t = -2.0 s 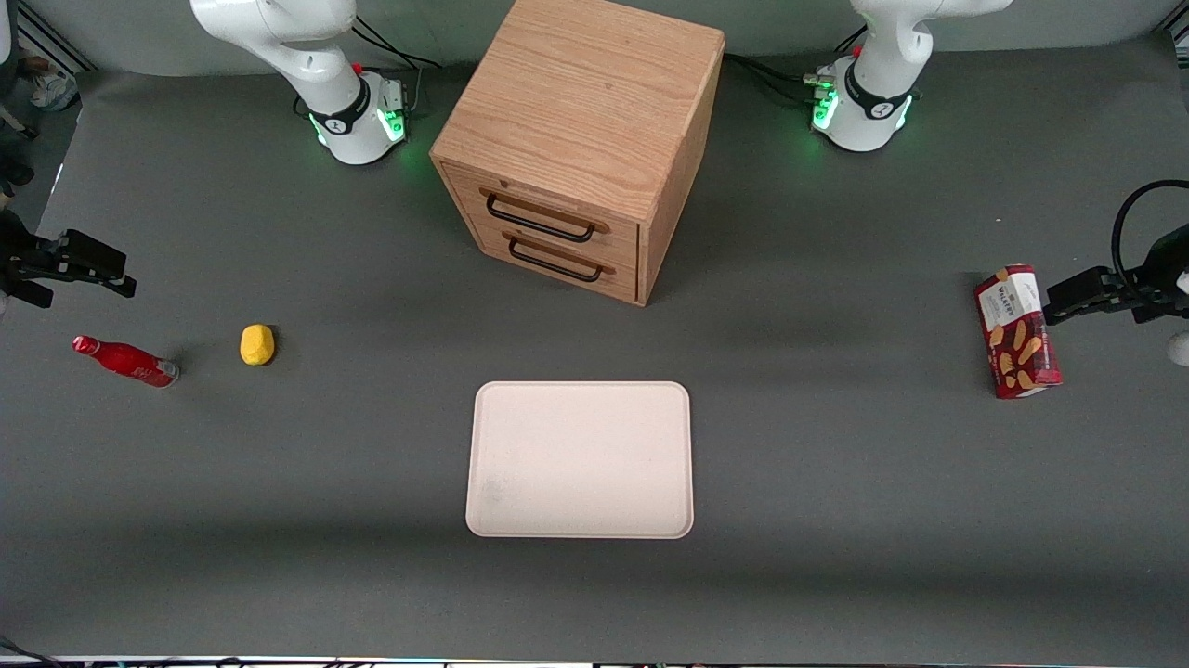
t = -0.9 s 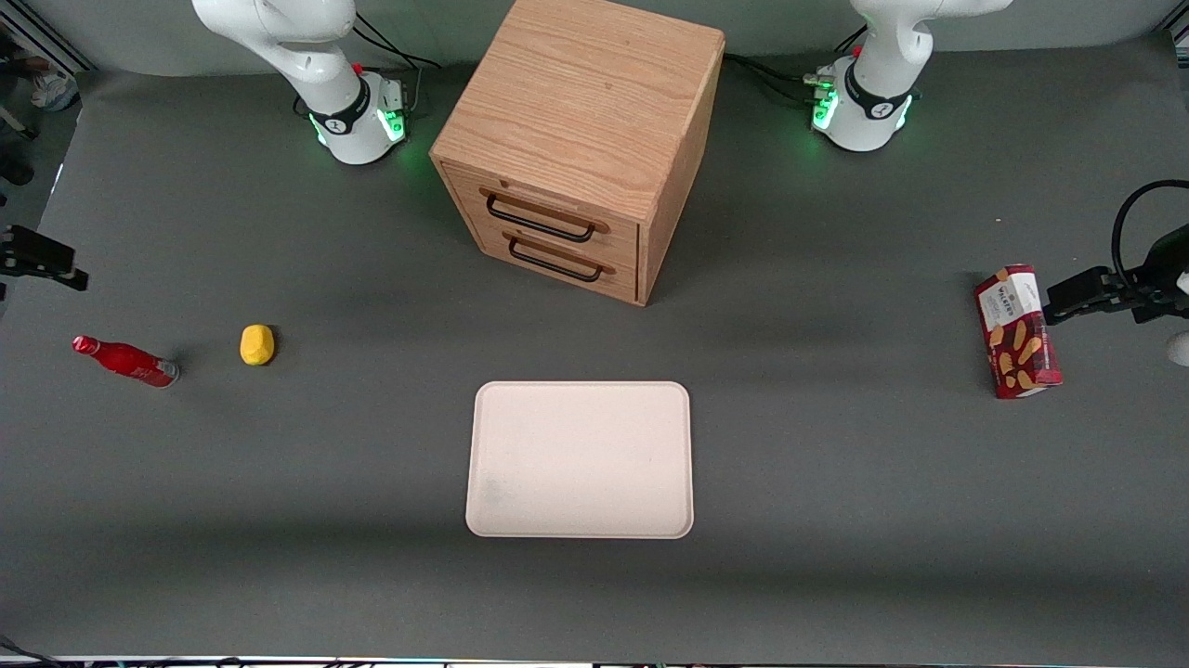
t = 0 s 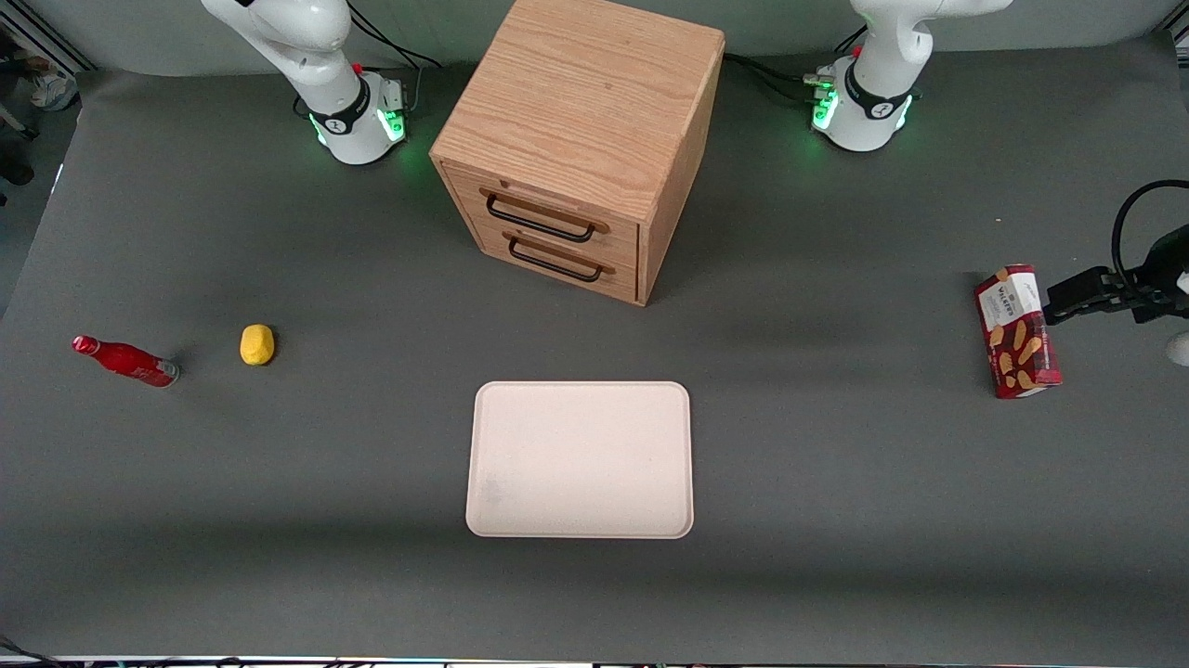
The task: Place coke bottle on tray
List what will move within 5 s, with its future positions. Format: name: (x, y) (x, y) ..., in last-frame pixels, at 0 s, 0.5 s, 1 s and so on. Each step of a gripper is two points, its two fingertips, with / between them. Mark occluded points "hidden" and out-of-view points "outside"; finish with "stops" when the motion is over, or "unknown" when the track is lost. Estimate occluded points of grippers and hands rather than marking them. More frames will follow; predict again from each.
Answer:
red coke bottle: (128, 362) (128, 362) (128, 362) (128, 362) (128, 362) (128, 362) (128, 362) (129, 362) (125, 359) (73, 332) (22, 304)
gripper: outside outside/(11, 302) (10, 331)/(68, 320) (31, 335)/(88, 326) (50, 338)/(104, 329) (67, 349)/(118, 338) (66, 352)/(118, 341) (88, 352)/(110, 347) (90, 353)/(107, 349) (43, 346)/(63, 340) outside

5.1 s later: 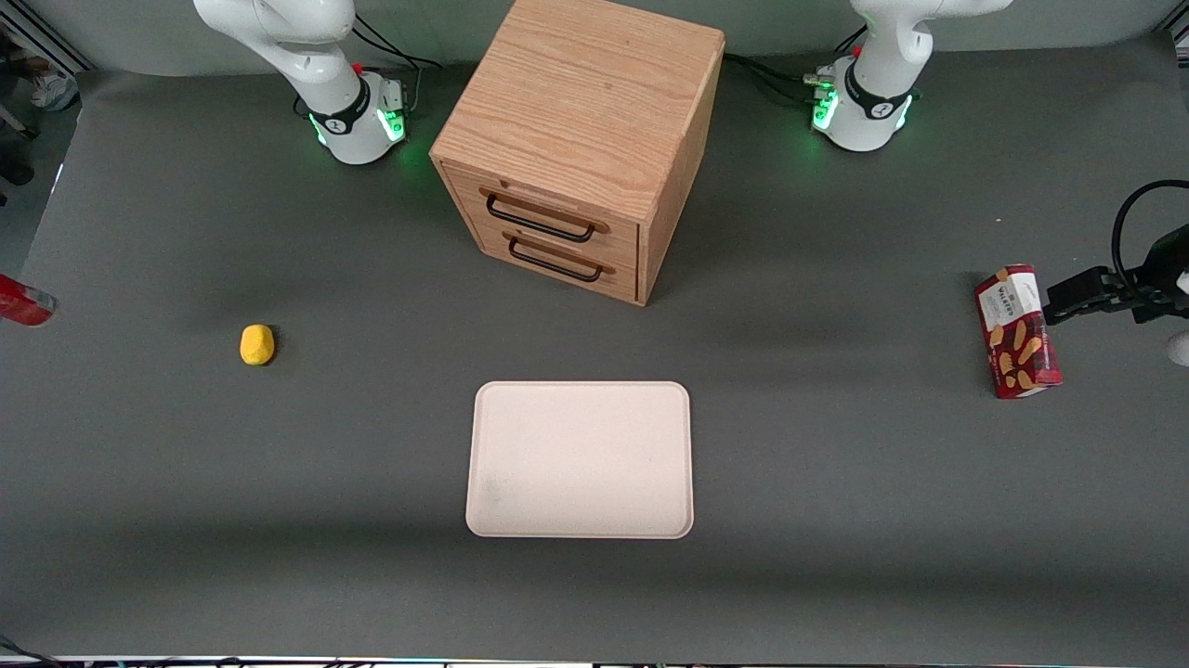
red coke bottle: (7, 297) (98, 309) (189, 322) (293, 334) (422, 347) (443, 388) (461, 436) (473, 451) stops
gripper: outside outside (10, 278)/(38, 269) (244, 319)/(269, 315) (402, 322)/(426, 323) (410, 378)/(433, 379) (430, 429)/(451, 430) (452, 449)/(471, 451) (459, 447)/(478, 449) (456, 449)/(484, 451) (425, 428)/(484, 433)

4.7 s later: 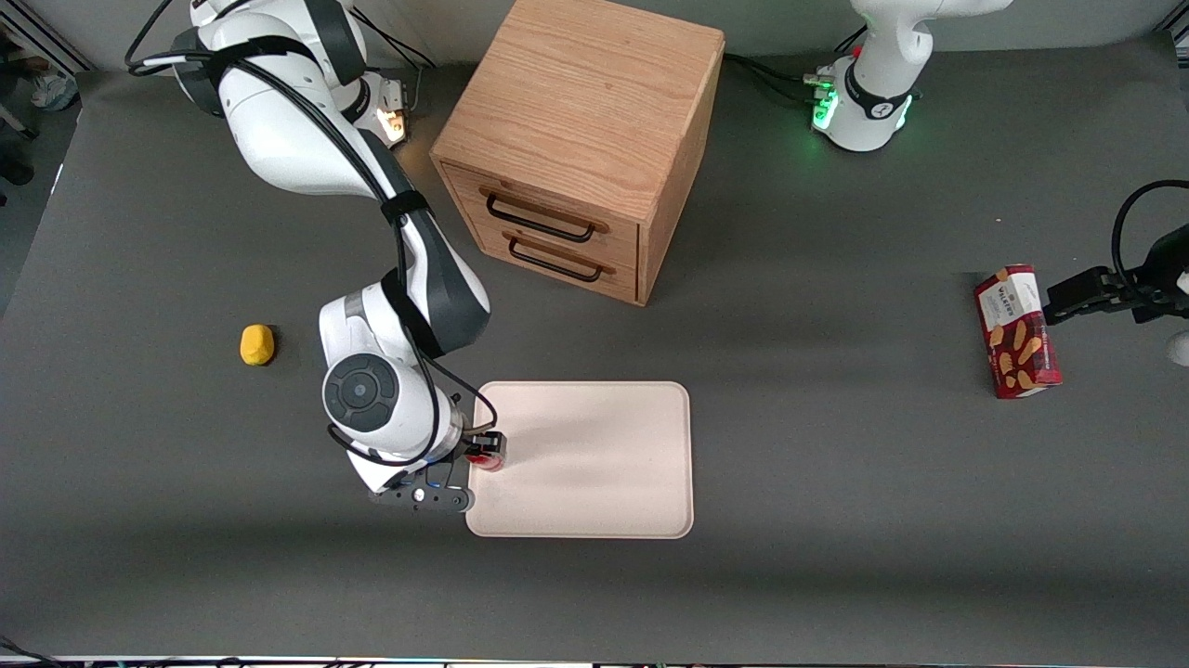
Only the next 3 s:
gripper: (448, 448)/(491, 452) (402, 400)/(465, 405) (316, 284)/(388, 290) (213, 239)/(287, 244) (97, 267)/(168, 263) (78, 302)/(149, 295) (69, 312)/(142, 305)

